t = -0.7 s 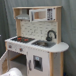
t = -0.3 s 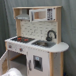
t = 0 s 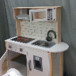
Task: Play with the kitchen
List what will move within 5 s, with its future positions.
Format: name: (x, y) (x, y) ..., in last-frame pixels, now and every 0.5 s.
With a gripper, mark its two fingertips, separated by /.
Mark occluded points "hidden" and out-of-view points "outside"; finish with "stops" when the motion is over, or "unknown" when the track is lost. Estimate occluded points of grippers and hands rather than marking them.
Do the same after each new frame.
white toy oven door with window: (3, 69) (3, 69) (3, 69) (3, 69) (3, 69) (3, 69) (3, 69) (3, 69) (3, 69) (4, 69) (8, 69)
gripper: outside outside outside outside outside outside outside outside outside outside/(0, 64) (4, 58)/(5, 65)

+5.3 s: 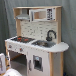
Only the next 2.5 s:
white toy oven door with window: (10, 69) (12, 69) (14, 68) (16, 67) (16, 67) (17, 67)
gripper: (8, 57)/(9, 64) (11, 56)/(12, 63) (15, 55)/(16, 62) (17, 54)/(19, 60) (20, 52)/(21, 58) (18, 54)/(19, 61)

